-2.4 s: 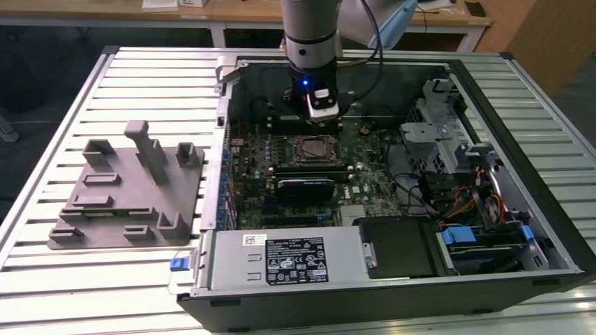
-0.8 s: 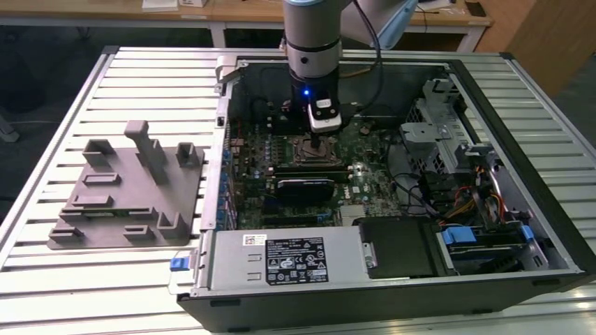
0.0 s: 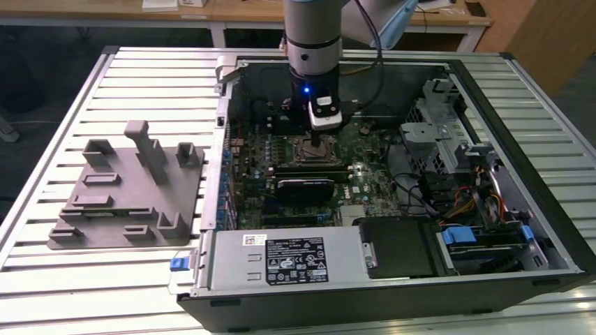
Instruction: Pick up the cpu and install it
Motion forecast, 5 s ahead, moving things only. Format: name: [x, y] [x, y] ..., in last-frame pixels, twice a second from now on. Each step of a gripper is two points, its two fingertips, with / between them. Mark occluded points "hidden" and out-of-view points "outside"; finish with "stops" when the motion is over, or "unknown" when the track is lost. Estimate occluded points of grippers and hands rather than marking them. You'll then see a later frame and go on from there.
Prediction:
gripper: [316, 147]/[316, 147] [317, 143]/[317, 143] [318, 139]/[317, 139] [318, 139]/[317, 138] [318, 138]/[317, 138] [318, 138]/[317, 138] [318, 135]/[318, 135] [318, 135]/[318, 134] [318, 136]/[318, 136] [319, 140]/[319, 140] [320, 145]/[320, 145]

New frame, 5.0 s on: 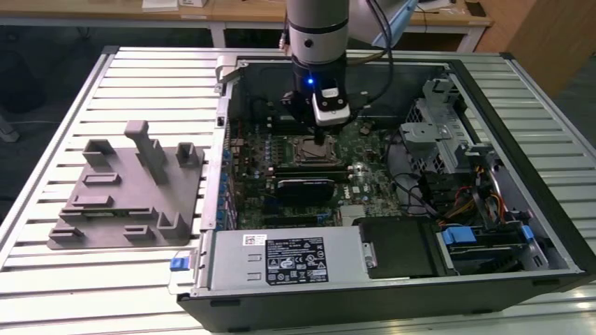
metal CPU socket lever: [328, 149] [328, 149] [327, 149] [327, 150] [326, 150] [324, 151] [321, 153] stops
gripper: [320, 145]/[320, 145] [320, 149]/[320, 149] [320, 152]/[320, 152] [319, 155]/[319, 154] [318, 156]/[318, 156] [315, 158]/[315, 158] [312, 159]/[312, 159] [311, 160]/[311, 160] [308, 161]/[308, 161] stops

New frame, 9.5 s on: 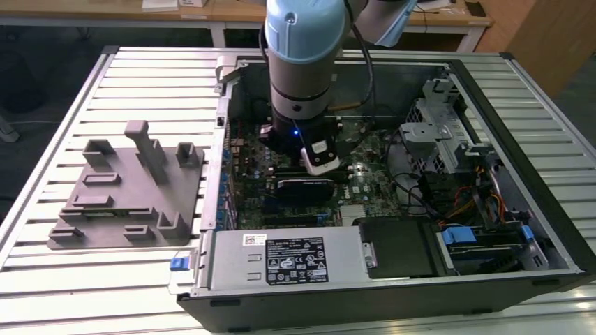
gripper: [296, 165]/[295, 165] [295, 164]/[294, 164] [294, 164]/[294, 164] [294, 164]/[293, 164] [293, 164]/[293, 164] [294, 161]/[293, 161] [294, 161]/[294, 161] [295, 161]/[295, 161] [295, 157]/[295, 157] [296, 152]/[295, 152] [296, 150]/[296, 150]

